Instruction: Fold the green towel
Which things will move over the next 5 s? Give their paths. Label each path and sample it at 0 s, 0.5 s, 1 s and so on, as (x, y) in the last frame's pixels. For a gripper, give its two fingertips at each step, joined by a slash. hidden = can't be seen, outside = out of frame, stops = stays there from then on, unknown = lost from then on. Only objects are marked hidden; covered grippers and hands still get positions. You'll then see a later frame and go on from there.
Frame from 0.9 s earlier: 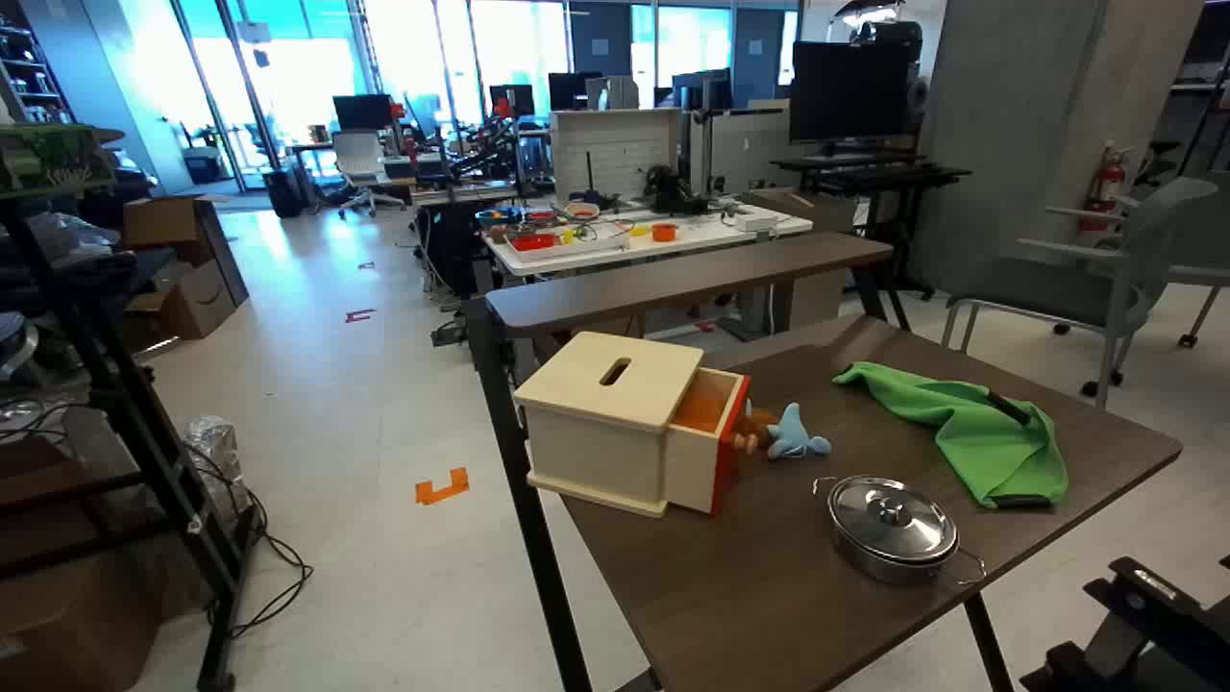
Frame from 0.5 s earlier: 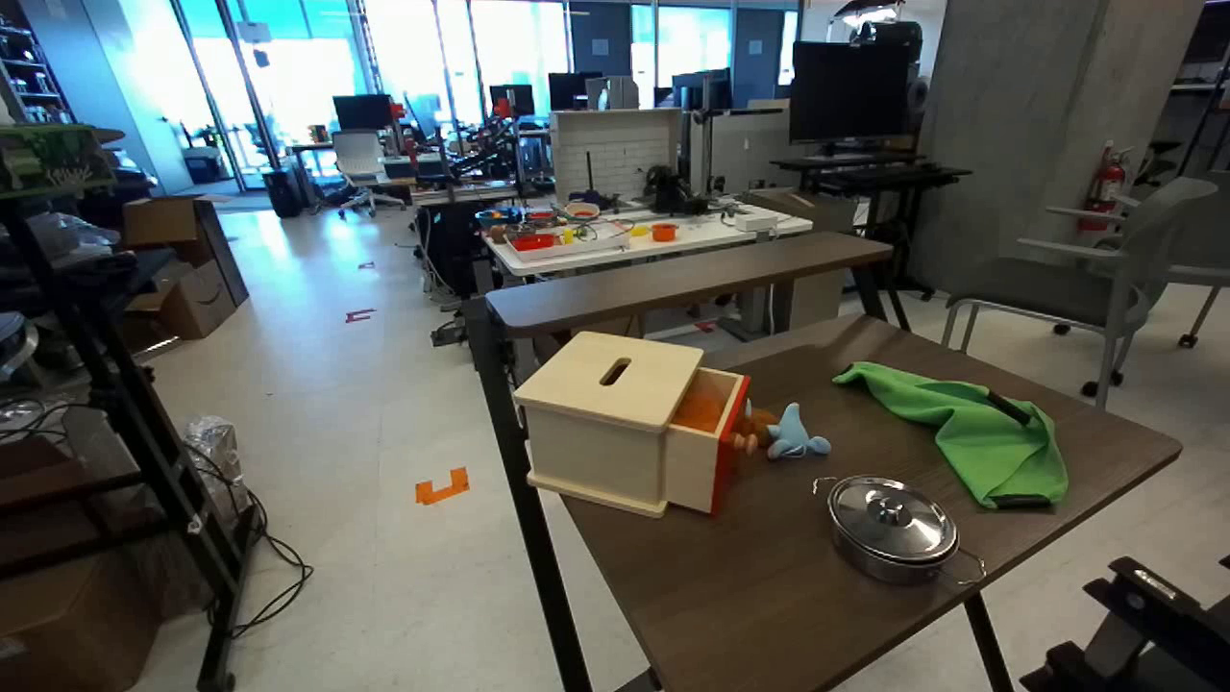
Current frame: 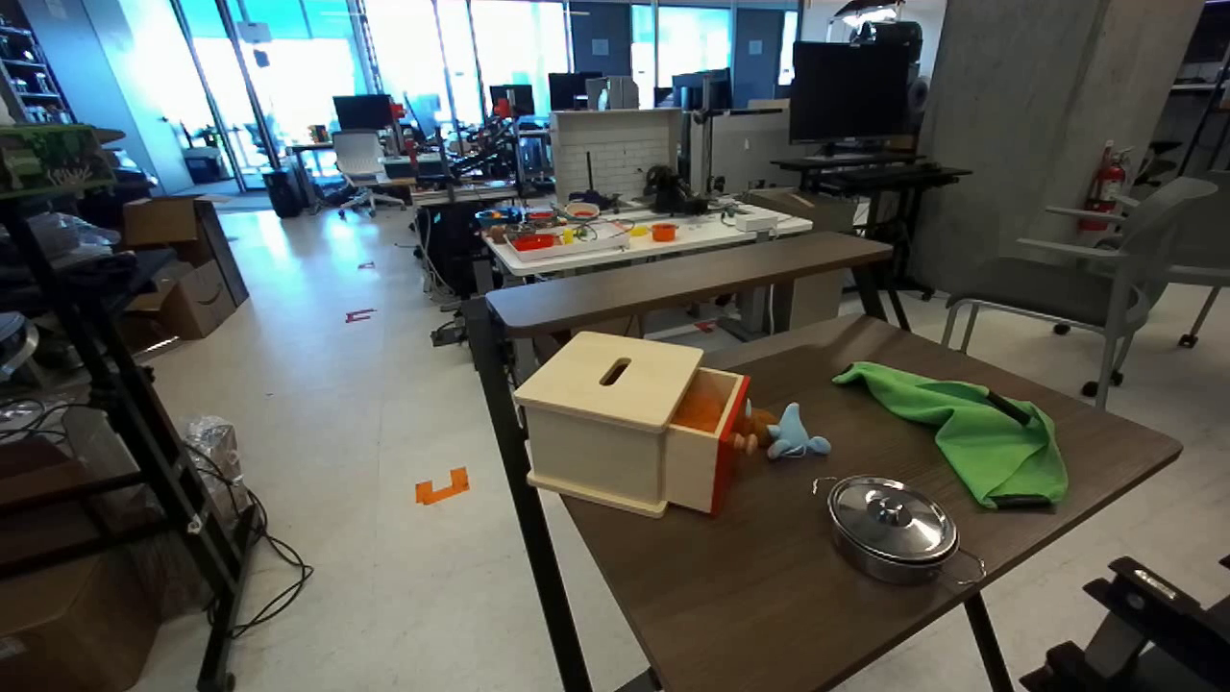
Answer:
green towel: (972, 427) (972, 427) (972, 427) (972, 427) (972, 427) (972, 427) (972, 425) (968, 419) (965, 389) (958, 368) (946, 374)
robot gripper: outside outside (1167, 432)/(1193, 402) (1127, 469)/(1148, 440) (1081, 512)/(1095, 484) (1056, 520)/(1062, 495) (1048, 504)/(1053, 493) (1040, 451)/(1044, 445) (1026, 355)/(1031, 350) (1000, 309)/(1006, 306) (972, 324)/(978, 321)

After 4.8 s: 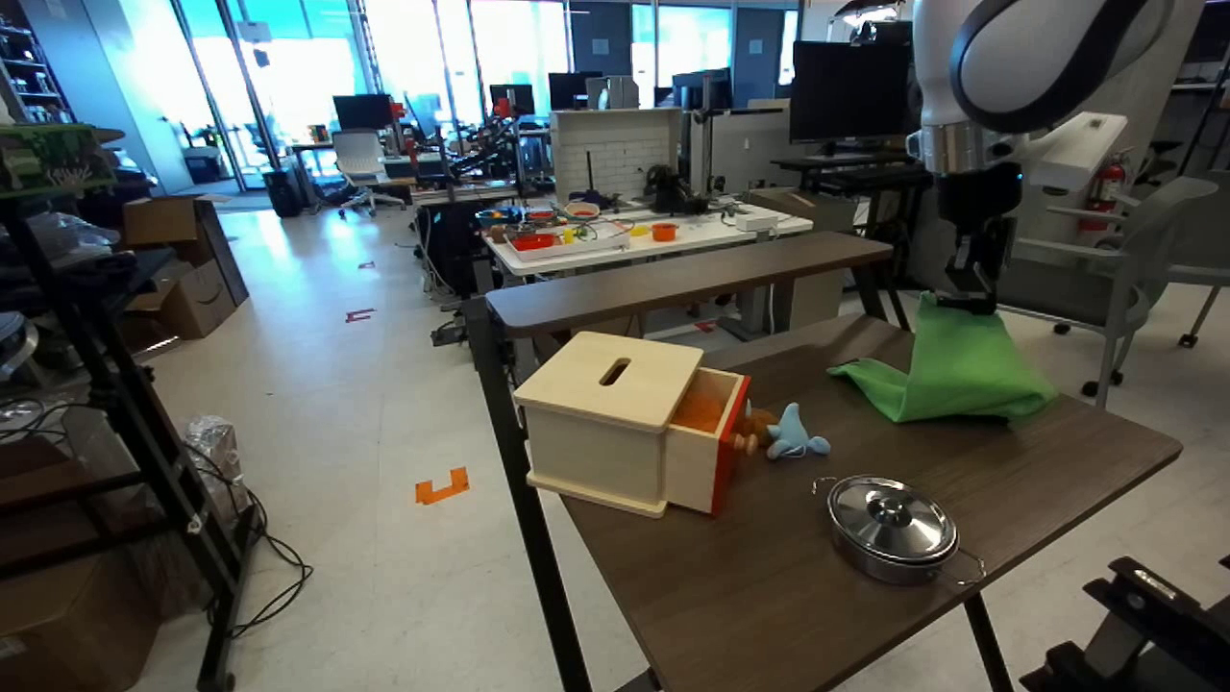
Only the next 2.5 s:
robot gripper: (982, 313)/(988, 309) (957, 341)/(963, 337) (932, 369)/(938, 365) (931, 344)/(942, 333) (931, 318)/(946, 301) (930, 298)/(949, 275)

